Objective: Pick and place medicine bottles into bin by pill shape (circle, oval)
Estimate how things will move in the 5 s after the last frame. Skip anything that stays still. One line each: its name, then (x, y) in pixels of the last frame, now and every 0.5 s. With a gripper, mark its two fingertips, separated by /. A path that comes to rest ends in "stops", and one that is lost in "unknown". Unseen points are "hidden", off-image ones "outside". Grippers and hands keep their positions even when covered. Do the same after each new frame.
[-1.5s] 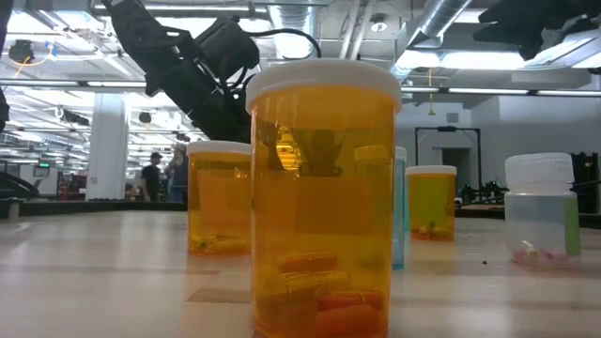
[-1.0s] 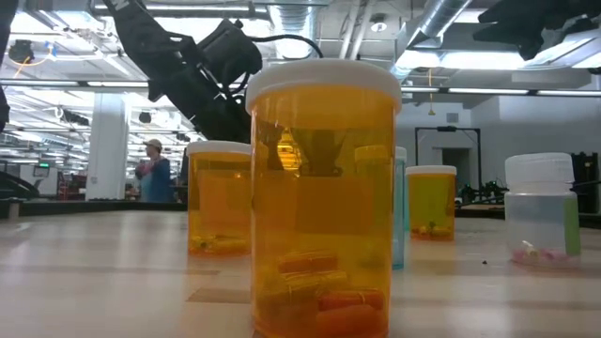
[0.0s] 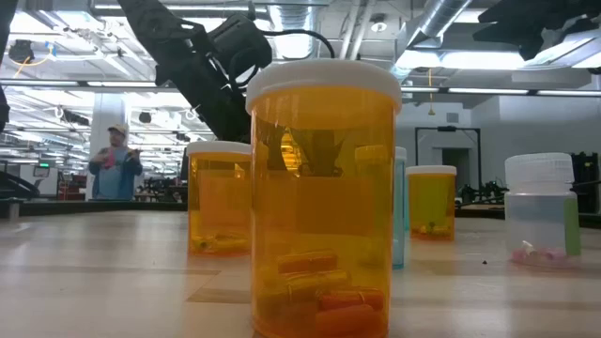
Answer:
blue translucent pill bottle: (380, 207) (380, 207) (380, 207) (380, 207) (380, 207) (380, 207) (380, 207) (380, 207) (380, 207) (380, 207) (398, 227)
robot's left gripper: (273, 180)/(283, 183) (284, 160)/(292, 163) (320, 89)/(327, 82) (349, 2)/outside (391, 4)/outside (424, 57)/(457, 15) (394, 92)/(416, 63) (387, 127)/(406, 105) (388, 153)/(406, 139) (386, 157)/(397, 148) (388, 155)/(398, 146)
robot's right gripper: (479, 21)/(474, 37) (479, 21)/(474, 37) (479, 22)/(474, 39) (484, 36)/(480, 53) (488, 43)/(483, 59) (493, 50)/(488, 65) (493, 51)/(488, 66) stops

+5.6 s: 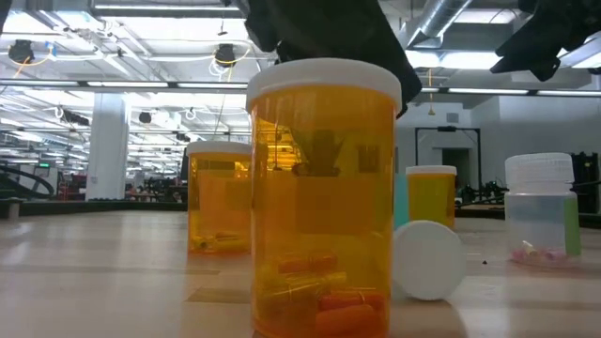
blue translucent pill bottle: (406, 254) (407, 254) (407, 254) (407, 254) (408, 254) (427, 255) (462, 202) hidden hidden hidden hidden
robot's left gripper: (404, 114)/(415, 98) (391, 71)/(376, 36) (397, 124)/(355, 113) (419, 172)/(359, 179) (425, 226)/(356, 240) (407, 258)/(356, 271) (433, 223)/(413, 229) (421, 99)/(414, 89) outside outside outside
robot's right gripper: (495, 55)/(490, 70) (498, 53)/(492, 69) (500, 55)/(494, 71) (500, 56)/(494, 72) (502, 59)/(496, 74) (502, 60)/(496, 75) (503, 60)/(496, 75) (500, 56)/(495, 72) outside outside outside

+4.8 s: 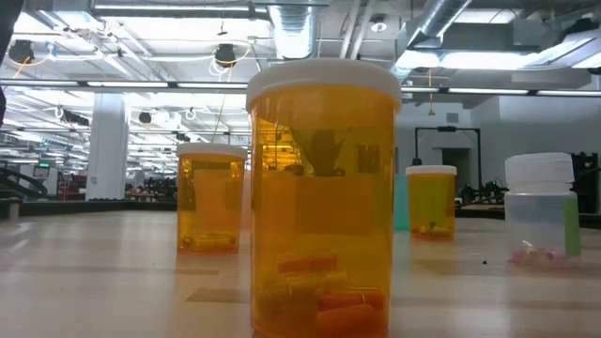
blue translucent pill bottle: hidden hidden hidden hidden hidden hidden (431, 6) (421, 3) (416, 5) stops
robot's right gripper: outside outside outside outside outside outside outside outside/(418, 2) outside/(411, 9) stops

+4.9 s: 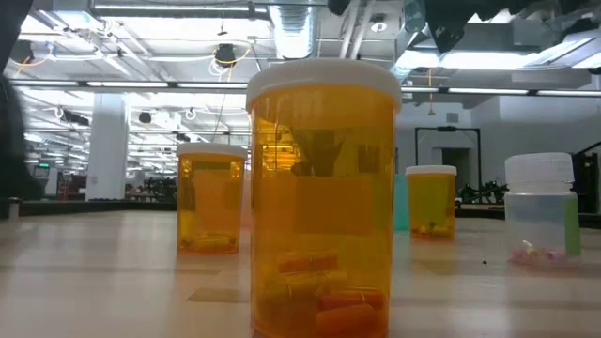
blue translucent pill bottle: (414, 5) (414, 4) (413, 3) (413, 3) (413, 3) (411, 3) (399, 4) (328, 25) (267, 57) (244, 130) (224, 168)
robot's left gripper: outside outside outside outside outside outside outside outside (266, 43)/(271, 36) (241, 120)/(247, 117) (232, 148)/(238, 147)
robot's right gripper: outside/(410, 6) outside/(410, 6) outside/(409, 3) outside/(409, 3) outside/(409, 3) outside/(406, 11) (428, 13)/(410, 40) outside/(446, 19) outside/(457, 17) stops

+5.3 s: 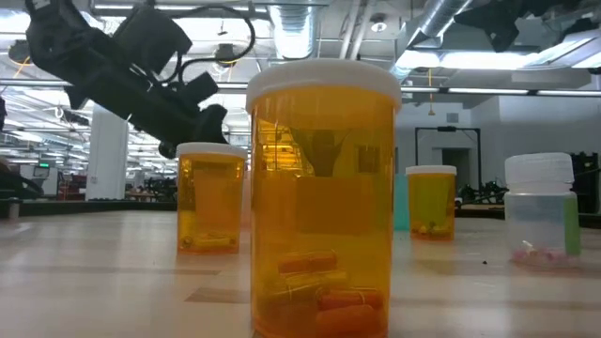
blue translucent pill bottle: (215, 181) (213, 187) (212, 190) (212, 190) (212, 190) (214, 190) (223, 188) stops
robot's left gripper: (237, 165)/(243, 165) (237, 171)/(243, 171) (235, 176)/(241, 176) (237, 177)/(242, 177) (236, 178)/(241, 178) (239, 178)/(244, 178) (247, 172)/(252, 173) (245, 175)/(251, 176) (243, 179)/(248, 179) stops

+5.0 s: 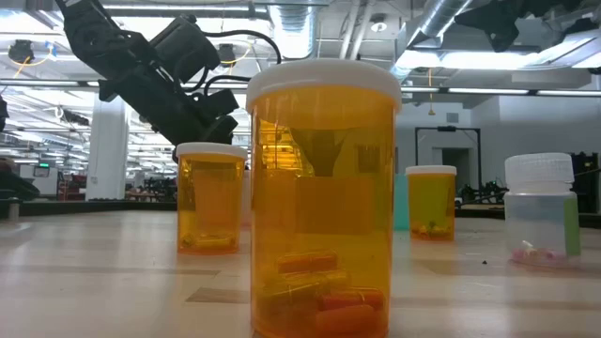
amber bottle with round pills: (431, 203) (431, 203) (431, 203) (431, 203) (431, 203) (431, 203) (431, 203) (431, 203) (431, 203) (435, 203) (436, 162)
robot's left gripper: (241, 183)/(246, 183) (239, 184)/(246, 184) (241, 182)/(250, 181) (246, 177)/(254, 176) (245, 150)/(253, 146) (299, 9)/outside (431, 9)/outside (447, 131)/(477, 122) (430, 165)/(457, 168) (426, 182)/(450, 187) (430, 181)/(451, 184)
robot's right gripper: outside/(458, 19) outside/(458, 19) outside/(458, 19) outside/(458, 19) outside/(458, 19) (487, 16)/(471, 48) (495, 28)/(478, 59) (511, 29)/(489, 62) (515, 26)/(492, 59) (515, 26)/(492, 59) (517, 32)/(494, 64)

